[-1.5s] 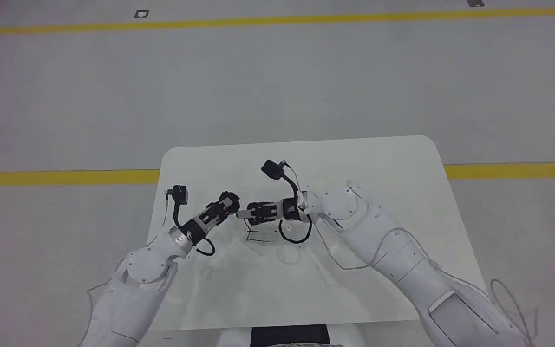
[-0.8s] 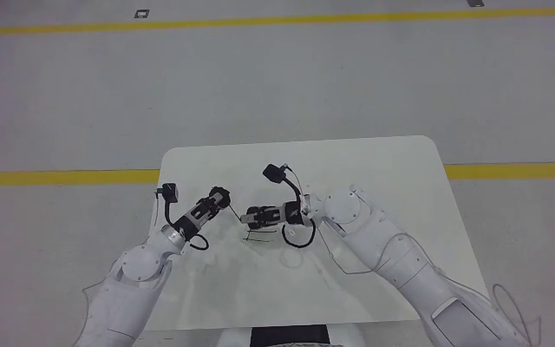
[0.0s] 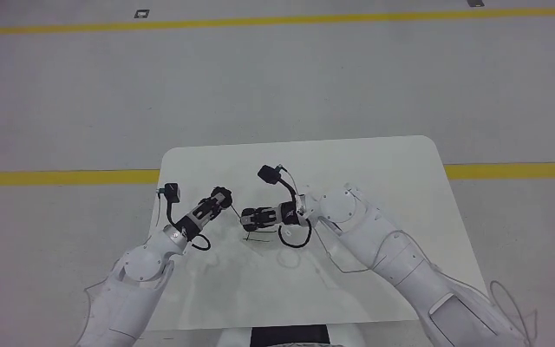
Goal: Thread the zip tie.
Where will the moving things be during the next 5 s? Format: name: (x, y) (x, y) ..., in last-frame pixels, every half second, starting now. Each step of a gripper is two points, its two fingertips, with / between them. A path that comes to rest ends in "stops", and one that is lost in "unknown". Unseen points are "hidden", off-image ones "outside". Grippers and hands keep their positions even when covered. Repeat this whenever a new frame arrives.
black zip tie: (233, 209) (234, 207) (235, 205) (237, 203) (237, 202) (236, 202) (235, 203) (235, 205) (238, 215) (234, 224) (233, 224)
robot's left gripper: (229, 190)/(229, 190) (229, 190)/(229, 190) (228, 196)/(229, 185) (236, 198)/(236, 191) (238, 197)/(238, 193) (239, 196)/(239, 194) (238, 195)/(238, 195) (236, 196)/(236, 196) (242, 213)/(242, 213) (234, 219)/(234, 219) (239, 223)/(239, 223)
robot's right gripper: (239, 222)/(241, 222) (240, 222)/(240, 222) (241, 218)/(241, 218) (242, 212)/(242, 212) (241, 214)/(242, 214) (241, 215)/(241, 215) (241, 215)/(241, 215) (241, 211)/(249, 212) (248, 198)/(267, 204) (255, 192)/(267, 203) (255, 189)/(263, 202)

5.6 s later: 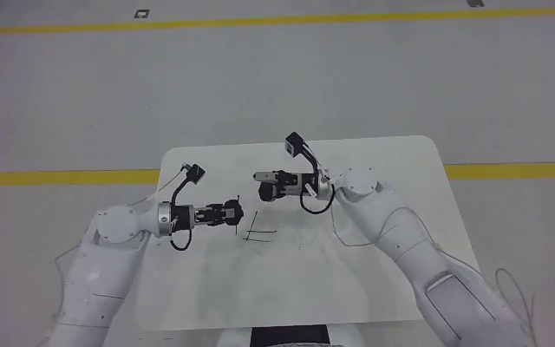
robot's right gripper: (256, 176)/(260, 193) (255, 179)/(260, 194) (255, 174)/(261, 188) (253, 175)/(259, 189) (253, 175)/(259, 189) (253, 175)/(259, 189) (253, 175)/(259, 189) (250, 174)/(257, 187) (245, 161)/(255, 177) stops

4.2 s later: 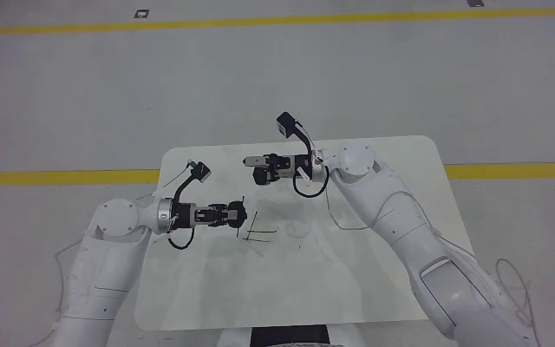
robot's right gripper: (245, 161)/(255, 176) (245, 161)/(255, 176) (243, 163)/(254, 178) (240, 169)/(254, 178) (239, 174)/(246, 176) (241, 180)/(248, 180) (240, 181)/(246, 180) (238, 183)/(245, 181) (236, 185)/(244, 183) stops

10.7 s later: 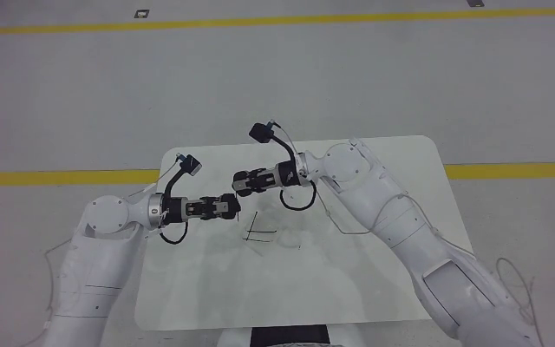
black zip tie: (237, 203) (238, 183) (242, 169) (246, 155) (248, 148) (242, 154) (235, 159) (231, 160) (228, 162) (225, 161) (223, 161)
robot's left gripper: (238, 205)/(239, 205) (233, 205)/(233, 206) (233, 205)/(233, 206) (227, 189)/(220, 186) (223, 182)/(206, 178) (225, 171)/(199, 160) (228, 171)/(203, 158) (231, 167)/(206, 153) (230, 167)/(211, 153) (229, 162)/(220, 154) (227, 159)/(221, 154)
robot's right gripper: (232, 188)/(233, 188) (238, 168)/(238, 168) (244, 154)/(244, 154) (256, 136)/(256, 137) (259, 132)/(259, 133) (254, 136)/(253, 137) (249, 142)/(249, 143) (243, 148)/(243, 149) (240, 150)/(240, 151) (236, 150)/(236, 151) (235, 152)/(235, 153)

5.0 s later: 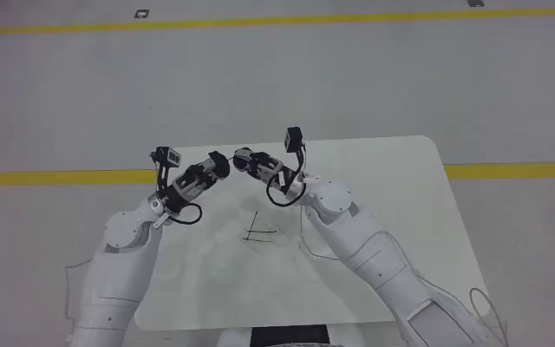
black zip tie: (223, 161) (221, 159) (223, 163) (222, 165) (221, 165) (218, 169) (213, 174) (208, 206) (206, 213) stops
robot's left gripper: (227, 159)/(221, 154) (225, 157)/(224, 157) (229, 162)/(220, 154) (226, 160)/(224, 159) (224, 161)/(224, 161) (216, 167)/(215, 166) (216, 169)/(216, 169) (204, 204)/(204, 204) (209, 209)/(209, 209) stops
robot's right gripper: (235, 152)/(235, 153) (235, 152)/(235, 152) (235, 153)/(235, 154) (234, 155)/(234, 155) (235, 155)/(235, 155) (256, 142)/(258, 165) (257, 143)/(260, 166) (257, 143)/(260, 166) (257, 143)/(260, 166) (252, 164)/(269, 185) (245, 180)/(270, 197)

